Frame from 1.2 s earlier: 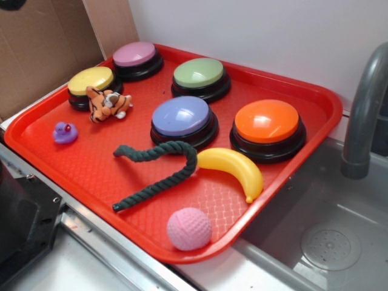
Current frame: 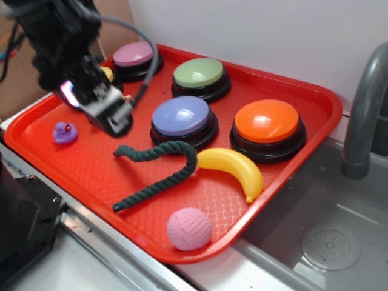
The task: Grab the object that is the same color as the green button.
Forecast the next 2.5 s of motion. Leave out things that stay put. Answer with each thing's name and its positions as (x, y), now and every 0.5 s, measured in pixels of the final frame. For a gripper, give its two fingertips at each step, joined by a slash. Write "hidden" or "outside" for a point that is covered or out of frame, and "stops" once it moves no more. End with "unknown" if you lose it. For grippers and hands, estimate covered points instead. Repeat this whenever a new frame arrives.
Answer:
dark green rope: (161, 171) (161, 171) (161, 171) (157, 165) (150, 156) (144, 149)
robot's right gripper: (84, 97)/(116, 115) (106, 162)/(144, 179) (127, 189)/(165, 203) (137, 191)/(162, 200) (132, 191)/(146, 197) (107, 124)/(116, 128)

